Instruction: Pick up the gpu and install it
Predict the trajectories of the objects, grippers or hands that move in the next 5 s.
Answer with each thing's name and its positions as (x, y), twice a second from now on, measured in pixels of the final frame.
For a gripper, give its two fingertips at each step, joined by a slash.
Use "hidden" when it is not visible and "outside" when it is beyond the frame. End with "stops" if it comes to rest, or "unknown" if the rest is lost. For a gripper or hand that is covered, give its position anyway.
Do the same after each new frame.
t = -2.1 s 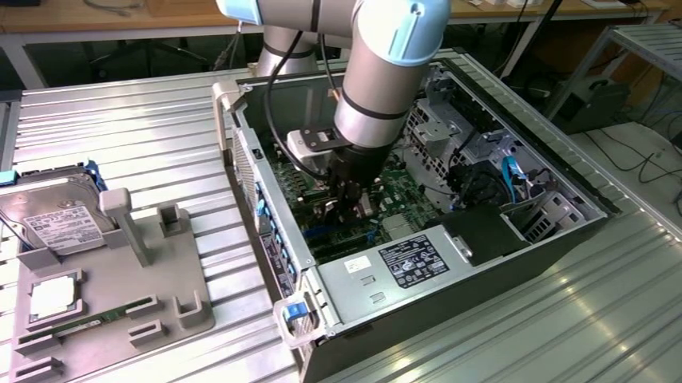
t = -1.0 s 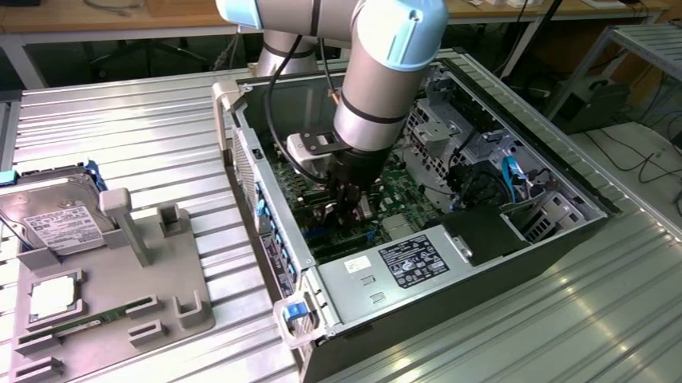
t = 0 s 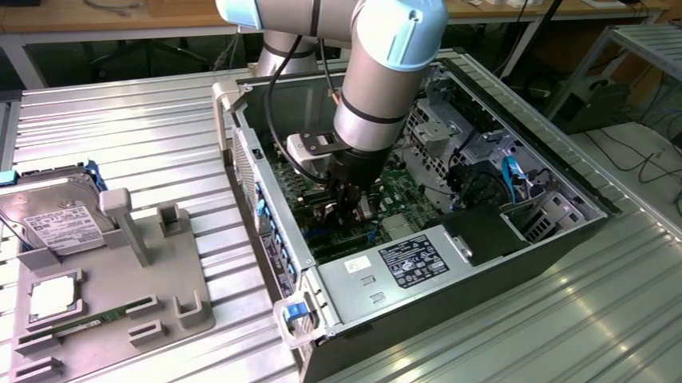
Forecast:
gripper: (331, 216)/(336, 226) (331, 217)/(336, 227) (331, 217)/(335, 227) (330, 219)/(335, 229) (330, 219)/(335, 229) (330, 219)/(335, 228) (330, 214)/(337, 227) (333, 204)/(340, 218) (335, 197)/(342, 211) (337, 191)/(344, 205) (337, 190)/(344, 204)

